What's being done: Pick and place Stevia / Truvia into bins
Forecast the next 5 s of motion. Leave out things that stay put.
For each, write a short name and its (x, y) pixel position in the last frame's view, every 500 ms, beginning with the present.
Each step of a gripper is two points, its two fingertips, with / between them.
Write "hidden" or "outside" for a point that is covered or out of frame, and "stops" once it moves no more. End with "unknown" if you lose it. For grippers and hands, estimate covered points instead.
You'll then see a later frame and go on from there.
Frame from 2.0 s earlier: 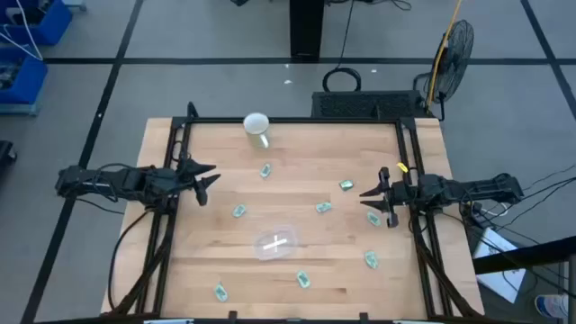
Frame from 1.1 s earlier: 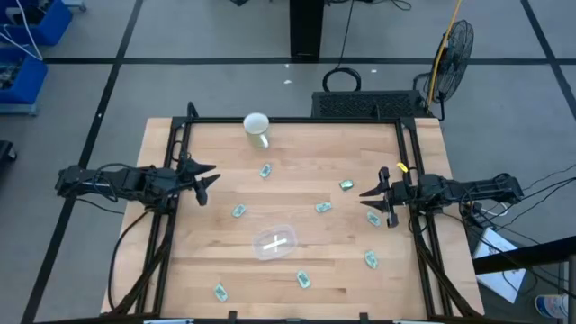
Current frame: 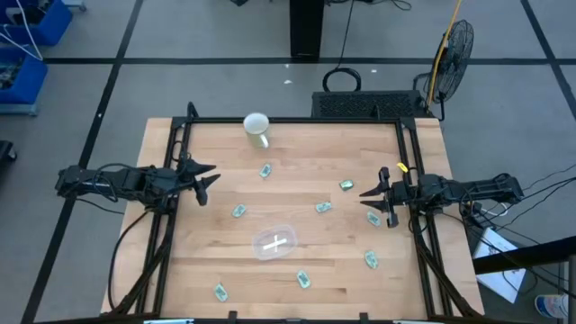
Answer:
robot's left gripper: (217, 167)/(221, 175) (216, 166)/(221, 174) (217, 162)/(222, 169) (215, 169)/(220, 176) (214, 166)/(219, 173) (219, 177)/(223, 184) (237, 173)/(241, 180) (241, 176)/(245, 183) stops
robot's right gripper: (360, 202)/(359, 197) (360, 202)/(359, 197) (360, 202)/(359, 197) (360, 202)/(359, 196) (358, 204)/(358, 200) (353, 195)/(354, 191) (347, 189)/(349, 185) (351, 185)/(354, 183) (352, 186)/(352, 185) (346, 182)/(346, 182) (346, 183)/(351, 179)

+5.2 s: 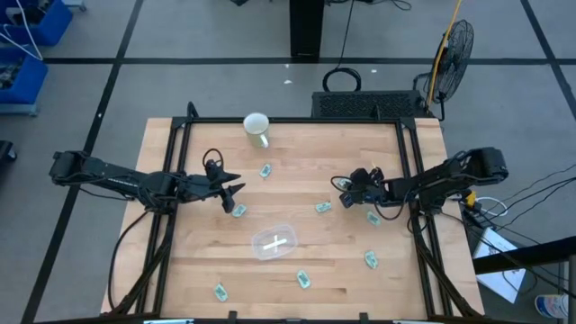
green sweetener packet: (344, 184) (328, 183) (285, 219) (278, 240) (284, 238) stops
green sweetener packet: (265, 170) (265, 170) (265, 170) (265, 170) (265, 170) (265, 170) (265, 170) (265, 170) (265, 170) hidden (274, 183)
robot's left gripper: (241, 176)/(245, 184) (241, 177)/(245, 184) (239, 174)/(244, 181) (240, 175)/(244, 183) (240, 175)/(244, 183) (239, 183)/(243, 190) (250, 183)/(255, 190) (251, 172)/(256, 178) (264, 163)/(270, 168) (266, 165)/(268, 167) (273, 192)/(273, 192)
robot's right gripper: (346, 182)/(351, 179) (329, 181)/(329, 181) (287, 216)/(287, 216) (281, 242)/(281, 242) (287, 234)/(287, 233) (284, 236)/(284, 230) (284, 229)/(284, 223) (304, 208)/(305, 202) (329, 208)/(331, 203) stops

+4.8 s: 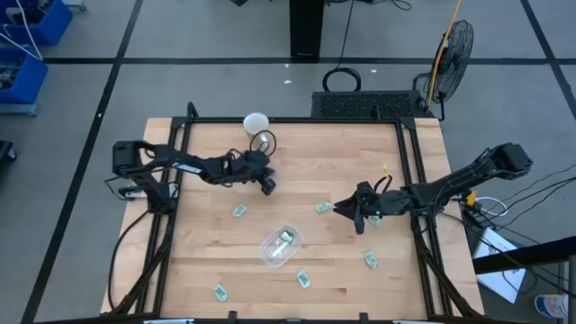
green sweetener packet: (272, 176) (275, 186) (275, 186) (277, 193) (278, 211) (276, 229) (279, 242) (282, 245) stops
robot's left gripper: (274, 173)/(274, 173) (272, 207)/(272, 208) (268, 173)/(271, 179) (272, 175)/(274, 179) (281, 191)/(281, 191) (275, 228)/(275, 228) (277, 239)/(277, 240) (280, 234)/(280, 241) (244, 193)/(246, 199) (237, 201)/(240, 207) (241, 203)/(242, 206)
robot's right gripper: (333, 209)/(334, 205) (332, 207)/(333, 204) (331, 204)/(332, 200) (333, 210)/(333, 206) (335, 214)/(335, 210) (334, 213)/(335, 209) (333, 210)/(334, 206) (333, 212)/(334, 208) (322, 223)/(322, 218) stops

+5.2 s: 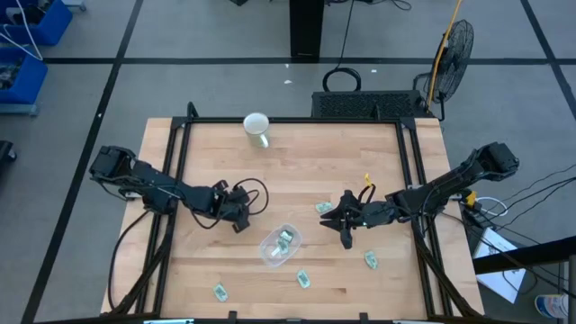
robot's left gripper: (242, 204)/(242, 204) (240, 203)/(243, 208) (240, 202)/(243, 210) (241, 203)/(245, 211) (245, 209)/(246, 211) (268, 230)/(268, 230) (276, 244)/(276, 244) (278, 238)/(278, 243) (293, 224)/(293, 230) (294, 212)/(294, 218) (297, 205)/(298, 210)
robot's right gripper: (320, 222)/(321, 217) (321, 222)/(321, 218) (320, 222)/(321, 217) (319, 216)/(320, 211) (319, 216)/(320, 211) (319, 215)/(320, 211) (319, 215)/(320, 211) (319, 216)/(320, 211) (327, 211)/(329, 207) (341, 217)/(343, 213) (338, 205)/(341, 201)

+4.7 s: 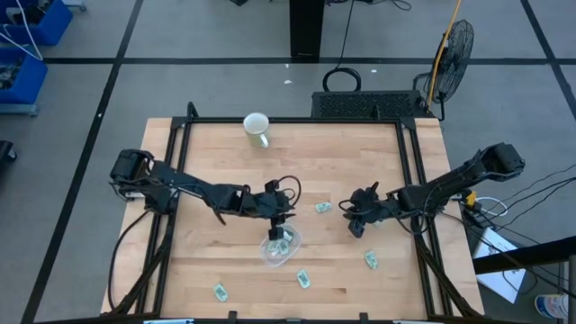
green sweetener packet: (323, 207) (323, 207) (323, 207) (324, 206) (320, 207) (316, 208) (312, 210) (309, 212) (308, 212) (301, 212) hidden
robot's left gripper: (294, 208)/(295, 214) (299, 207)/(300, 212) (303, 207)/(303, 213) (303, 207)/(303, 213) (303, 207)/(303, 213) (302, 206)/(302, 215) (307, 203)/(306, 217) (306, 210)/(305, 218) (306, 211)/(306, 211) (297, 214)/(297, 214) (273, 249)/(273, 249)
robot's right gripper: (343, 215)/(345, 211) (332, 207)/(335, 202) (329, 212)/(331, 205) (328, 210)/(330, 204) (325, 209)/(325, 209) (319, 211)/(319, 211) (314, 215)/(314, 215) (314, 212)/(314, 212) (313, 213)/(313, 213) (314, 212)/(315, 206) (315, 213)/(317, 207)

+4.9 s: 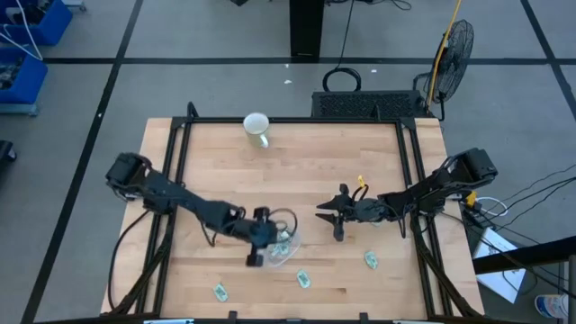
robot's left gripper: (275, 242)/(275, 242) (271, 253)/(271, 254) (271, 252)/(271, 253) (272, 249)/(271, 254) (281, 234)/(280, 242) (286, 221)/(286, 229) stops
robot's right gripper: (315, 214)/(317, 207) (315, 213)/(317, 207) (315, 213)/(317, 207) (315, 213)/(317, 207) (316, 213)/(317, 207) (351, 207)/(354, 202) (361, 215)/(365, 210) (367, 213)/(371, 209) (367, 213)/(371, 209) (359, 220)/(362, 215) (368, 216)/(372, 212)

